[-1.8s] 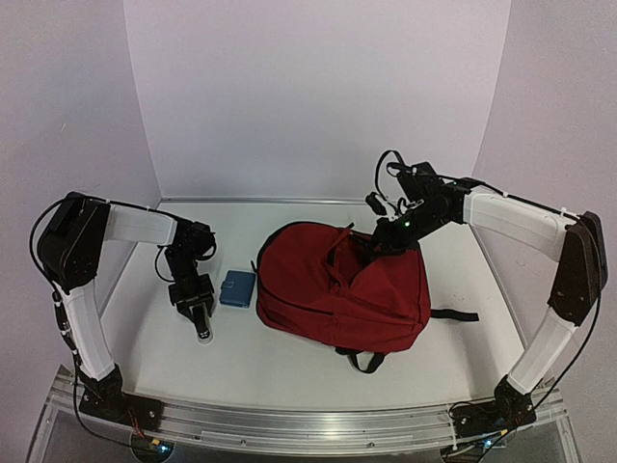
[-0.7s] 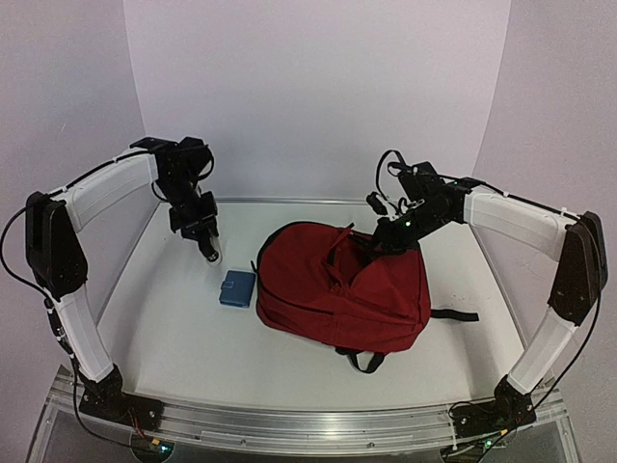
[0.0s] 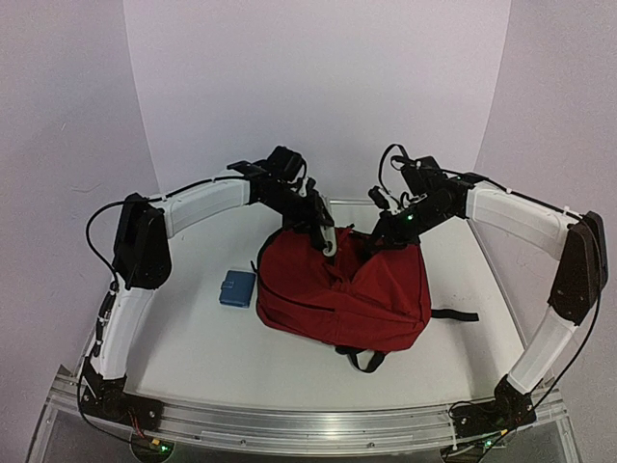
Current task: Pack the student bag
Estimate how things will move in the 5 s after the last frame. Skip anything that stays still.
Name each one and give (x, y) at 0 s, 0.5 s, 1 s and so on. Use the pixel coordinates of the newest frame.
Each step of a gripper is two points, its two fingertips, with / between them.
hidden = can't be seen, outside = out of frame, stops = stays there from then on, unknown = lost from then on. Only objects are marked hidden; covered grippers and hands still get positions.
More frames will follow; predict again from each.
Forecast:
white and black stapler: (325, 228) (335, 248) (341, 256) (344, 262) (345, 264) (345, 250) (349, 242) (354, 249) (354, 256) (355, 262) (355, 267)
robot's left gripper: (322, 230)/(332, 224) (336, 254)/(345, 249) (343, 263)/(351, 258) (343, 273)/(350, 267) (346, 273)/(353, 268) (339, 249)/(347, 243) (357, 250)/(364, 244) (360, 266)/(368, 259) (337, 275)/(358, 261) (331, 268)/(336, 265) (350, 264)/(353, 262)
robot's right gripper: (368, 246)/(368, 246) (369, 242)/(369, 242) (368, 245)/(368, 245) (368, 249)/(368, 249) (369, 252)/(369, 252) (367, 247)/(367, 247) (358, 231)/(358, 231) (360, 236)/(362, 236) (368, 247)/(369, 247) (367, 247)/(369, 247) (362, 238)/(371, 239)

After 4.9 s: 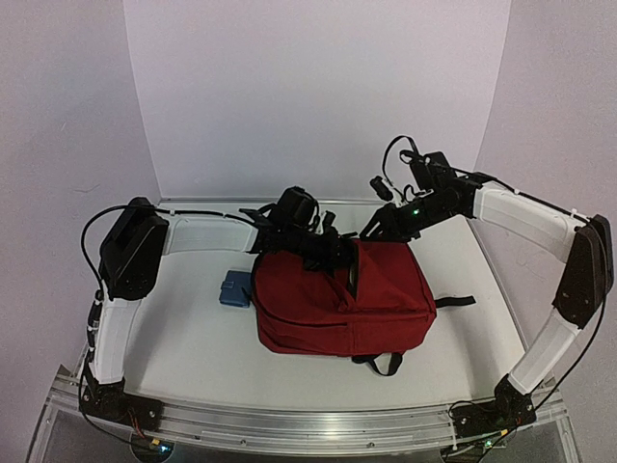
blue wallet: (237, 288) (237, 288) (237, 288) (237, 288) (237, 288) (237, 288) (237, 288) (239, 288) (239, 272) (230, 234) (293, 175)
robot's left gripper: (350, 264)/(353, 262) (338, 274)/(344, 271) (351, 283)/(355, 281) (372, 273)/(376, 271) (349, 276)/(359, 272) (259, 251)/(285, 235) (203, 292)/(230, 274) (215, 298)/(233, 286) (233, 286)/(233, 286) (216, 243)/(217, 242) (283, 174)/(283, 173)
robot's right gripper: (362, 237)/(371, 238) (359, 242)/(373, 243) (396, 263)/(415, 268) (391, 283)/(408, 292) (390, 280)/(407, 289) (391, 251)/(410, 256) (393, 233)/(411, 233) (394, 235)/(412, 236) (394, 232)/(411, 232) (391, 208)/(407, 211) (352, 173)/(362, 189)

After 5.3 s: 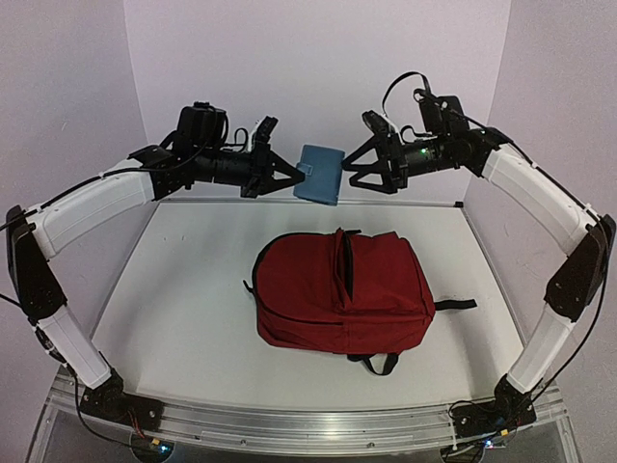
blue wallet: (319, 175) (326, 171) (335, 172) (354, 188) (373, 204) (372, 206) (369, 207) (369, 207) (339, 223) (318, 243) (328, 258)
robot's left gripper: (303, 179)/(303, 178) (313, 173)/(313, 173) (313, 176)/(316, 171) (284, 195)/(300, 166) (306, 214)/(316, 182) (326, 214)/(333, 187) (347, 220)/(352, 202) (355, 212)/(356, 211) (309, 221)/(310, 220) (310, 252)/(311, 251) (318, 267)/(319, 266)
robot's right gripper: (343, 166)/(350, 182) (342, 165)/(348, 177) (343, 167)/(344, 169) (378, 177)/(379, 176) (388, 208)/(388, 207) (384, 208)/(384, 207) (382, 207)/(382, 205) (379, 212)/(381, 200) (375, 208)/(389, 168) (394, 216)/(418, 192) (404, 234)/(430, 224)

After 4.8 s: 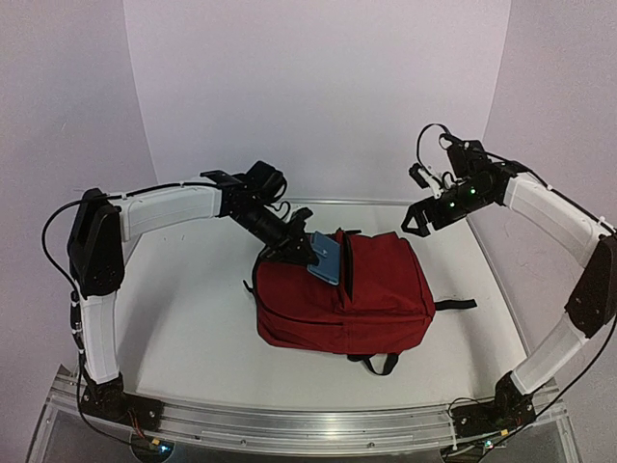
blue wallet: (324, 258) (334, 259) (343, 260) (353, 258) hidden hidden hidden hidden hidden hidden hidden
robot's left gripper: (316, 265)/(317, 264) (328, 261)/(330, 260) (334, 276)/(335, 275) (351, 262)/(351, 261) (358, 267)/(358, 266) (358, 272)/(367, 266) (325, 254)/(346, 245) (319, 260)/(334, 254) (333, 260)/(335, 259) (326, 252)/(338, 245) (312, 242)/(326, 232)
robot's right gripper: (403, 227)/(430, 216) (403, 251)/(429, 243) (399, 267)/(422, 262) (392, 275)/(409, 275) (390, 271)/(405, 273) (390, 268)/(404, 270) (395, 233)/(409, 232) (354, 240)/(364, 238) (346, 261)/(354, 260) (360, 210)/(375, 213) (353, 233)/(366, 234)

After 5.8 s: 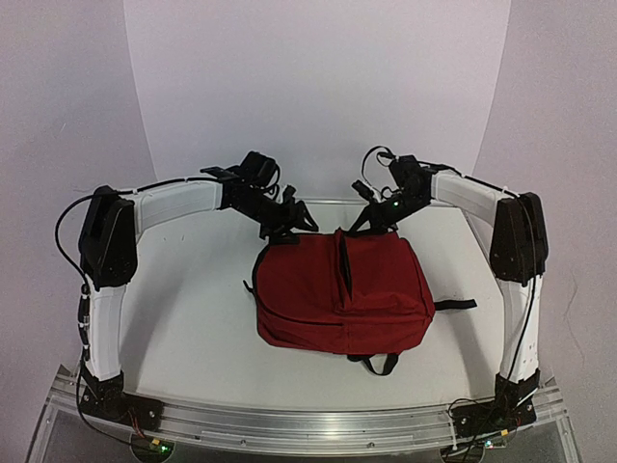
red backpack: (343, 292) (343, 292) (343, 292) (343, 292) (343, 292) (343, 292) (343, 292) (343, 292) (342, 291) (338, 283) (334, 283)
robot's left gripper: (299, 242)/(317, 230) (310, 223)/(326, 212) (308, 224)/(328, 215) (309, 238)/(319, 236) (289, 257)/(295, 256) (308, 217)/(320, 226) (327, 232)/(333, 243) (336, 238)/(337, 240) (334, 235)/(334, 235) (321, 227)/(321, 227) (315, 227)/(315, 227)
robot's right gripper: (352, 234)/(352, 234) (356, 225)/(356, 225) (358, 247)/(358, 247) (355, 234)/(355, 234) (343, 232)/(343, 232) (347, 238)/(347, 238) (350, 237)/(350, 237) (350, 237)/(350, 237) (356, 249)/(356, 249) (360, 268)/(360, 268) (367, 291)/(367, 291)

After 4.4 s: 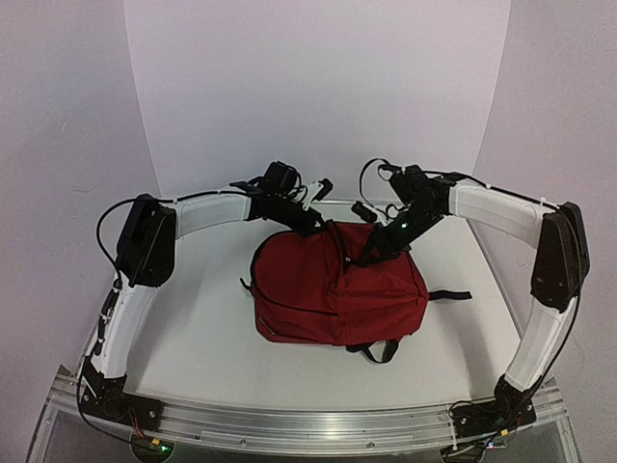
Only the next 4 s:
red backpack: (338, 284) (335, 283) (325, 284) (326, 284) (336, 285) (345, 286) (345, 288) (326, 293) (316, 296)
robot's left gripper: (323, 228)/(324, 228) (317, 226)/(317, 226) (289, 234)/(289, 234) (268, 224)/(284, 227) (281, 233)/(300, 231) (282, 258)/(301, 255) (255, 272)/(283, 261) (273, 285)/(287, 276) (241, 295)/(270, 279)
robot's right gripper: (359, 263)/(359, 263) (365, 288)/(365, 288) (383, 267)/(383, 267) (377, 255)/(389, 248) (353, 265)/(361, 259) (384, 253)/(399, 248) (395, 268)/(416, 266) (364, 292)/(382, 291) (356, 292)/(375, 289)

